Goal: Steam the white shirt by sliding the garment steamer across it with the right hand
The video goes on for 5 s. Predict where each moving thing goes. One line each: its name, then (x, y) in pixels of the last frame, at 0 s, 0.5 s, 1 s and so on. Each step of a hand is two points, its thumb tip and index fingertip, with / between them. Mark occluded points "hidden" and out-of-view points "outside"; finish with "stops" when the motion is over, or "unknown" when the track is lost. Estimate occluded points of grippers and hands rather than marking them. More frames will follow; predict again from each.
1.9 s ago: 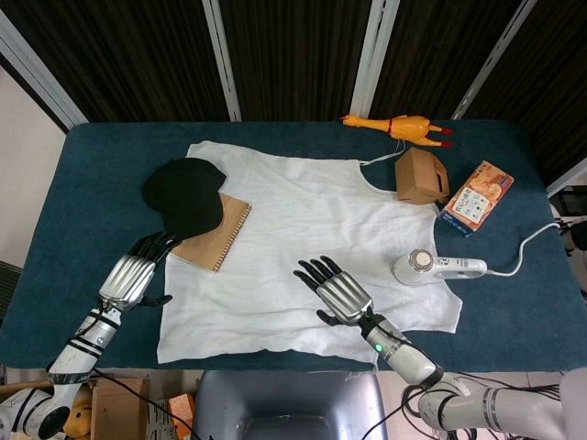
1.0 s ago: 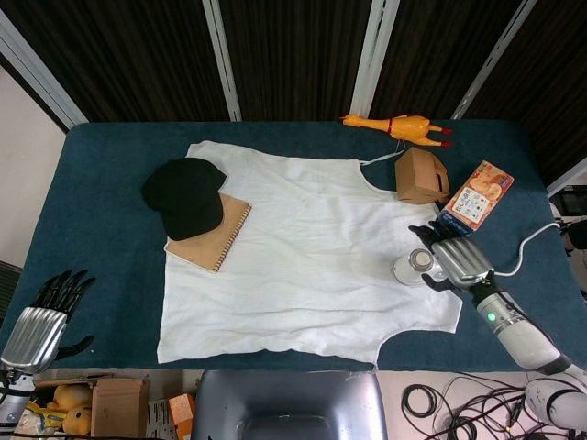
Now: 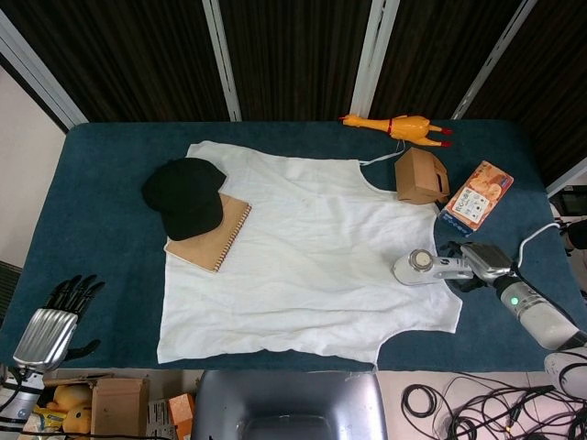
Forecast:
white handheld garment steamer: (435, 269) (435, 269) (436, 273) (434, 274) (422, 260) (379, 255) (360, 276) (369, 292) (386, 267) (394, 258) (406, 287)
right robot hand: (449, 280)/(439, 248) (448, 280)/(440, 256) (446, 280)/(443, 260) (441, 280)/(442, 262) (429, 267)/(429, 249) (387, 260)/(385, 243) (370, 280)/(365, 262) (381, 294)/(374, 277) (396, 272)/(392, 254) (403, 262)/(400, 246) (417, 291)/(412, 273)

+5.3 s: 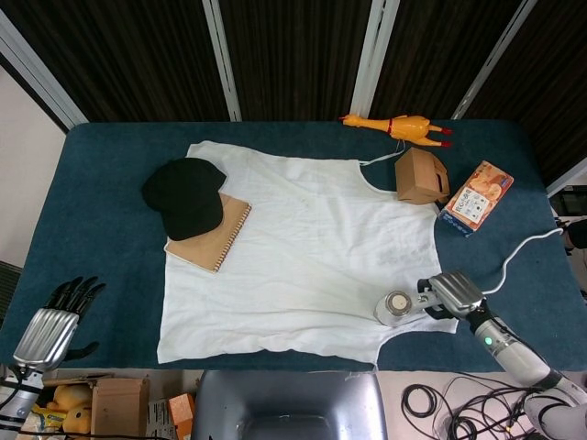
white handheld garment steamer: (414, 304) (397, 268) (363, 263) (369, 297) (389, 288) (429, 267) (449, 265) (453, 272) (458, 281) (464, 290) (468, 292)
right robot hand: (426, 308)/(419, 290) (406, 273)/(403, 254) (372, 268)/(368, 250) (381, 299)/(373, 282) (400, 291)/(394, 272) (438, 273)/(437, 254) (459, 271)/(457, 250) (466, 277)/(464, 236) (473, 285)/(468, 233) (479, 295)/(469, 241) (484, 305)/(471, 249)

